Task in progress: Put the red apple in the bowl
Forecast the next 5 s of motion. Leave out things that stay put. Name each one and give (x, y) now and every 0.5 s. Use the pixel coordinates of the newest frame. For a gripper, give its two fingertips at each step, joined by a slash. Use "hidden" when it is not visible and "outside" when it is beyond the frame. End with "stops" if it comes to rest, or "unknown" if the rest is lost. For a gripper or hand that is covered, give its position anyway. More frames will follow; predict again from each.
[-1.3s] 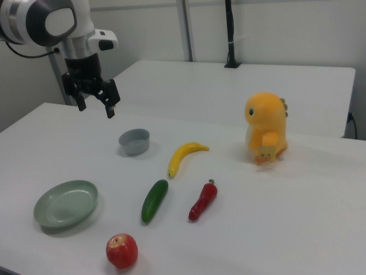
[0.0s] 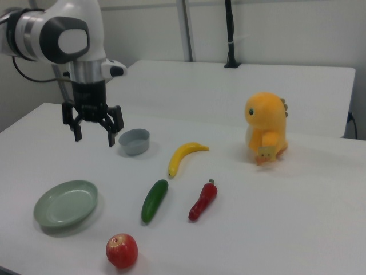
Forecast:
red apple: (122, 251) (122, 251) (122, 251) (122, 251) (122, 251) (122, 251) (124, 236) (126, 220) (128, 204) (126, 162) (124, 116)
gripper: (111, 144)/(81, 140) (117, 180)/(85, 178) (122, 213)/(88, 212) (130, 233)/(96, 234) (137, 240)/(103, 242) (138, 247)/(105, 250) (135, 250)/(109, 252) (135, 250)/(109, 252) (140, 213)/(115, 214) (138, 151)/(115, 151) (133, 118)/(113, 117)

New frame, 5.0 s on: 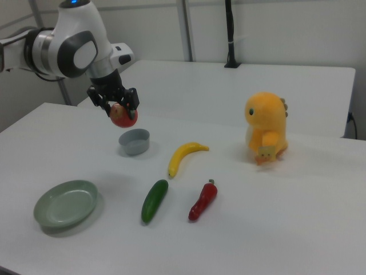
red apple: (124, 115) (124, 121) (125, 127) (126, 133) (128, 135) (130, 136) stops
gripper: (133, 118)/(113, 116) (134, 110)/(116, 106) (135, 123)/(119, 120) (134, 136)/(118, 132) (135, 136)/(119, 132) (137, 133)/(116, 131) (136, 120)/(115, 118) (130, 108)/(108, 106) (120, 113)/(96, 110) (115, 118)/(91, 113) (113, 118)/(88, 114)

